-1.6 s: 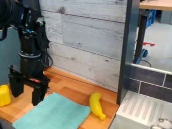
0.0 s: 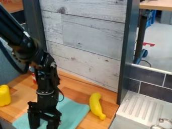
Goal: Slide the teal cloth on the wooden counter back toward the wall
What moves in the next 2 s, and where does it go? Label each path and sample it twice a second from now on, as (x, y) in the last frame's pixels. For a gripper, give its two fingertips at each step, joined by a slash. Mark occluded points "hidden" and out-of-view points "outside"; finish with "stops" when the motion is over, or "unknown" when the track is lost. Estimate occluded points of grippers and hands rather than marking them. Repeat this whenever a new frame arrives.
teal cloth: (52, 116) (55, 105) (59, 97) stops
black robot gripper: (34, 128)/(51, 128) (39, 114)/(54, 119) (45, 105)/(59, 110) (42, 100)/(57, 105) (27, 96)/(45, 103)

